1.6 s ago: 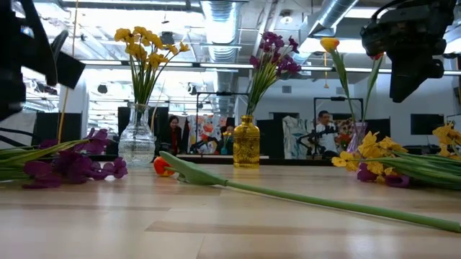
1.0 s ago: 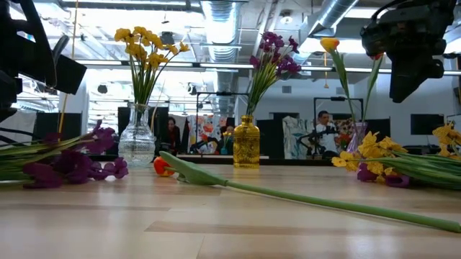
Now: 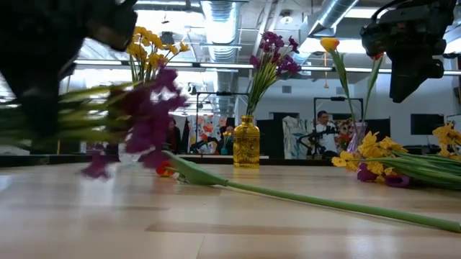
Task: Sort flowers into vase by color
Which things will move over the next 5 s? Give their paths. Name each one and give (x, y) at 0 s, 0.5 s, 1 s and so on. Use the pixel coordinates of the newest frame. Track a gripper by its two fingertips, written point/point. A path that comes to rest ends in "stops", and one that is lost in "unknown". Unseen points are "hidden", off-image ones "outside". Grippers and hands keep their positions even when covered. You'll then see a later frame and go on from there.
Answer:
purple flower bunch: (101, 121) (165, 75) (229, 29) (248, 28) (251, 27) (242, 26) (243, 24) (248, 29) (251, 36) (252, 41) (253, 44)
robot's left gripper: (49, 134)/(49, 134) (188, 63)/(188, 63) (240, 19)/(241, 19) outside outside outside (252, 5)/(253, 5) (251, 25)/(252, 24) (251, 31)/(251, 31) (256, 44)/(256, 44) (257, 46)/(258, 46)

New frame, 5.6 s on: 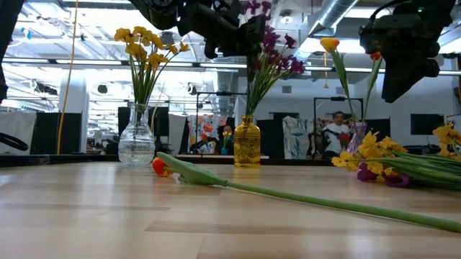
purple flower bunch: (254, 50) (254, 60) stops
robot's left gripper: (253, 52)/(261, 50) (252, 58)/(260, 57) (243, 61)/(249, 62) (238, 50)/(244, 50) (229, 39)/(233, 39) (201, 15)/(204, 12) outside (164, 14)/(164, 10) (172, 42)/(172, 36) (176, 40)/(175, 33) (176, 40)/(176, 33)
robot's right gripper: (385, 98)/(389, 102) (385, 98)/(389, 102) (385, 98)/(389, 102) (385, 98)/(389, 102) (387, 98)/(391, 102) (397, 97)/(400, 102) (393, 91)/(400, 102) (379, 46)/(383, 72) (415, 22)/(423, 56) outside outside

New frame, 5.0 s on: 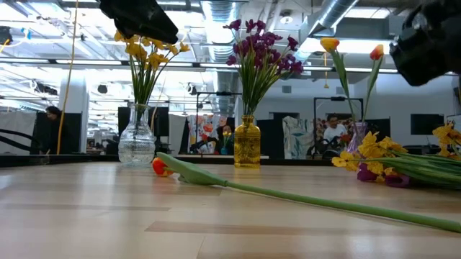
yellow flower bunch: (405, 163) (404, 163) (394, 163) (376, 131) (357, 79) (339, 27) (328, 27) (316, 27) (305, 27) (305, 27) (300, 27)
robot's left gripper: (176, 40)/(176, 33) (177, 38)/(178, 30) (177, 39)/(178, 31) (178, 38)/(178, 29) (184, 27)/(185, 11) (205, 8)/outside outside outside outside outside outside
robot's right gripper: outside outside outside outside (393, 70)/(394, 76) (326, 18)/(325, 23) outside outside outside outside outside

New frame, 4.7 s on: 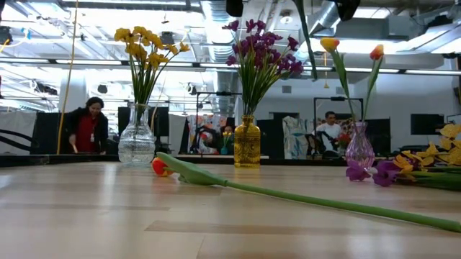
yellow flower bunch: (304, 26) (292, 25) (267, 16) hidden hidden (123, 29) (127, 30) (134, 28) (149, 26) (147, 29) (145, 32)
robot's left gripper: outside outside outside outside outside (136, 16)/(136, 16) (139, 24)/(139, 24) (147, 17)/(147, 17) (169, 10)/(169, 10) (160, 15)/(160, 15) (157, 21)/(157, 21)
robot's right gripper: outside outside/(285, 1) outside/(291, 3) outside/(299, 4) outside/(299, 5) outside/(299, 5) outside/(299, 5) outside/(300, 7) outside/(297, 12) stops

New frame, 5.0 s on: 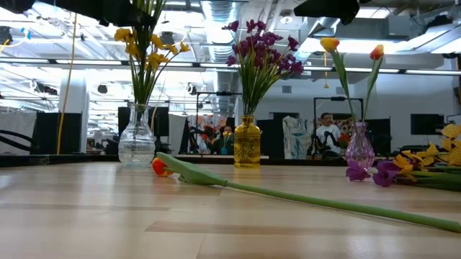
yellow flower bunch: (145, 32) (145, 36) (145, 39) (145, 46) (147, 53) (148, 47) (145, 47) (145, 47) (148, 46) (148, 45) (149, 54)
robot's left gripper: (157, 21)/(157, 21) (155, 29)/(155, 29) (153, 40)/(153, 40) (154, 59)/(154, 59) (159, 65)/(159, 65) (158, 54)/(158, 54) (152, 62)/(152, 62) (154, 62)/(154, 62) (153, 59)/(159, 57) (153, 56)/(159, 54) (149, 55)/(160, 53)

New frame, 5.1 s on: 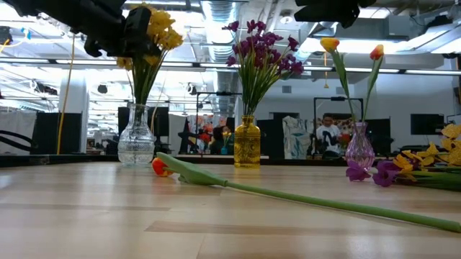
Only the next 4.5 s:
robot's left gripper: (150, 56)/(161, 53) (149, 46)/(159, 43) (145, 37)/(154, 32) (144, 43)/(154, 40) (146, 43)/(156, 39) (148, 39)/(155, 40) (143, 35)/(148, 34) (134, 25)/(137, 23) (124, 14)/(122, 2) (117, 18)/outside
robot's right gripper: (298, 3)/(297, 18) (298, 3)/(297, 19) (298, 3)/(297, 18) (298, 3)/(297, 18) (298, 3)/(297, 18) (298, 3)/(297, 18) (298, 3)/(297, 19) (299, 4)/(298, 19) (311, 14)/(310, 30) (343, 15)/(340, 36)

